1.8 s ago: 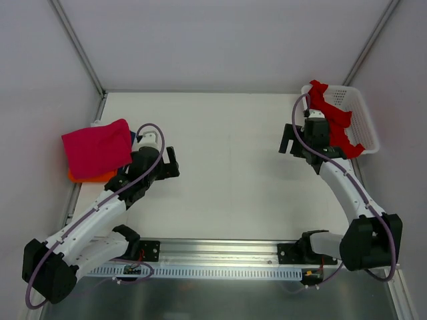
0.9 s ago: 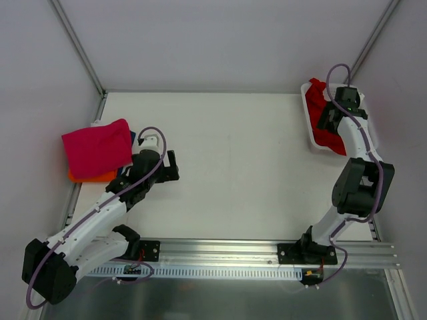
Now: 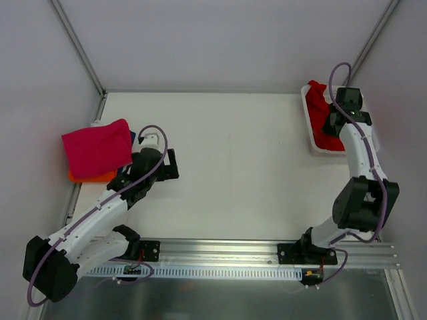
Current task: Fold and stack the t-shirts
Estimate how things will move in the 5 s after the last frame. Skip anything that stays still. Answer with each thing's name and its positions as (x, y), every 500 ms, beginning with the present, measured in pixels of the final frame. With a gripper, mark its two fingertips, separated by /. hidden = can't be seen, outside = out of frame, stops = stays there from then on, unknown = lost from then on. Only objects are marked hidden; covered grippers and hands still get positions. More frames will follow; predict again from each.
red t-shirt: (325, 120) (305, 123) (224, 110) (207, 151) (235, 170) (257, 176) (273, 182) (275, 183) (275, 183) (262, 182) (254, 178)
robot's left gripper: (153, 168)/(176, 166) (157, 165)/(180, 163) (158, 163)/(180, 161) (156, 164)/(179, 162) (155, 167)/(178, 164) (162, 175)/(184, 172) (197, 177)/(214, 177) (210, 177)/(227, 178) (217, 173)/(224, 174) (205, 180)/(205, 180) (177, 188)/(177, 188)
robot's right gripper: (328, 132)/(328, 132) (292, 80)/(292, 80) (236, 31)/(236, 31) (245, 104)/(245, 104) (300, 157)/(300, 157) (316, 175)/(336, 183) (282, 162)/(302, 166) (259, 153)/(275, 156) (257, 150)/(263, 150) (266, 146)/(266, 146) (292, 123)/(292, 123)

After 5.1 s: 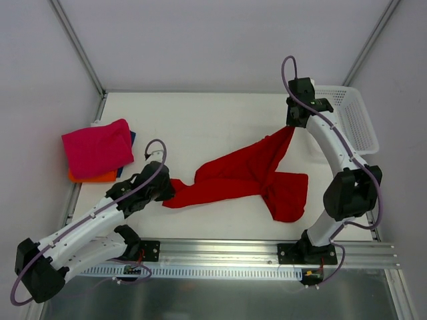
red t-shirt: (254, 177) (257, 181) (249, 190) (245, 195) (245, 196) (245, 196) (245, 196) (237, 194) (229, 186) (232, 168) (238, 141)
robot's left gripper: (174, 190)/(174, 190) (169, 203)/(169, 203) (179, 202)/(201, 203) (191, 178)/(211, 181) (200, 179)/(218, 183) (200, 181)/(217, 184) (209, 183)/(213, 184) (205, 182)/(205, 182) (192, 141)/(192, 141) (176, 133)/(176, 133) (151, 106)/(151, 106)
robot's right gripper: (296, 123)/(296, 123) (318, 128)/(318, 128) (324, 150)/(324, 150) (320, 162)/(320, 162) (318, 163)/(318, 163) (315, 170)/(315, 170) (313, 172)/(313, 172) (313, 173)/(313, 173) (309, 174)/(309, 174) (312, 147)/(312, 147) (337, 104)/(337, 104)

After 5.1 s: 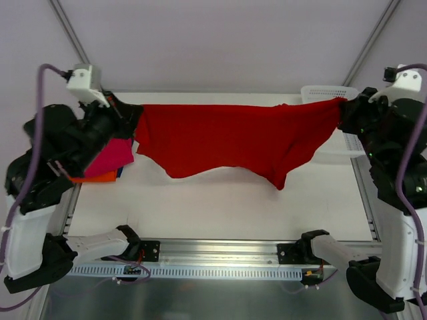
red t-shirt: (238, 137) (263, 162) (250, 175) (237, 170) (231, 162) (231, 162) (231, 162) (230, 161) stops
robot's left gripper: (144, 105)/(144, 105) (129, 124)/(129, 124) (162, 126)/(162, 126) (176, 125)/(176, 125) (164, 107)/(184, 106) (187, 131)/(211, 134) (194, 180)/(194, 180) (188, 189)/(188, 189) (180, 186)/(180, 186) (177, 184)/(177, 184) (176, 190)/(198, 189)
robot's right gripper: (342, 102)/(342, 102) (411, 119)/(411, 119) (342, 112)/(342, 112) (295, 102)/(295, 102) (279, 94)/(292, 95) (277, 118)/(292, 119) (275, 178)/(275, 178) (268, 188)/(268, 188) (269, 191)/(269, 191) (274, 194)/(274, 194) (279, 206)/(288, 207)

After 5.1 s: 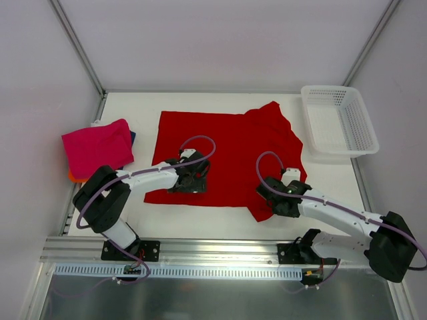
robot's left gripper: (178, 191)/(200, 191) (180, 190)/(202, 190) (180, 190)/(202, 190) (180, 190)/(202, 190) (178, 191)/(200, 191) (177, 192)/(199, 192) (176, 193)/(198, 193) (175, 194)/(197, 194) (175, 194)/(197, 194) (175, 184)/(198, 185) (166, 121)/(186, 116)
robot's right gripper: (280, 209)/(291, 211) (281, 212)/(294, 214) (281, 210)/(287, 211) (288, 209)/(288, 209) (284, 204)/(299, 207) (277, 204)/(291, 208) (276, 203)/(281, 205) (286, 201)/(286, 201) (293, 201)/(293, 201) (288, 189)/(306, 193) (278, 140)/(293, 145)

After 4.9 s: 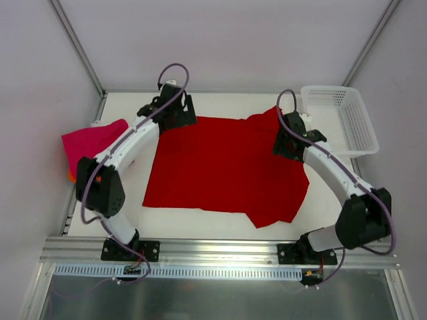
robot's left gripper: (172, 125)/(193, 121) (162, 127)/(180, 122) (159, 124)/(176, 118) (157, 123)/(174, 117) (159, 122)/(173, 116) (165, 120)/(168, 119) (163, 116)/(163, 116) (162, 120)/(162, 120) (161, 123)/(161, 123) (151, 121)/(169, 114) (159, 116)/(175, 109)
robot's right gripper: (279, 152)/(294, 157) (271, 114)/(283, 118) (281, 114)/(293, 119) (273, 111)/(285, 117) (272, 110)/(282, 115) (271, 111)/(271, 111) (270, 111)/(270, 111) (276, 102)/(276, 102) (272, 119)/(272, 119) (271, 124)/(271, 124) (272, 124)/(272, 124)

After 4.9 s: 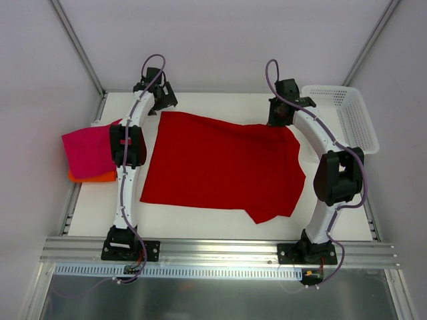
red t-shirt: (224, 165) (224, 166) (224, 167) (224, 170) (224, 175) stops
robot's left gripper: (157, 113)/(174, 105) (164, 116)/(170, 113) (166, 115)/(166, 115) (159, 116)/(159, 116) (163, 136)/(163, 136) (158, 137)/(158, 137) (157, 154)/(162, 153) (156, 148)/(163, 146) (167, 138)/(168, 137) (169, 141)/(170, 141) (163, 144)/(163, 144)
robot's right gripper: (272, 124)/(272, 124) (272, 124)/(272, 124) (271, 127)/(271, 127) (279, 129)/(279, 129) (283, 152)/(283, 152) (280, 158)/(280, 158) (278, 165)/(283, 165) (280, 162)/(293, 163) (271, 152)/(274, 152) (274, 151)/(274, 151) (277, 155)/(277, 155)

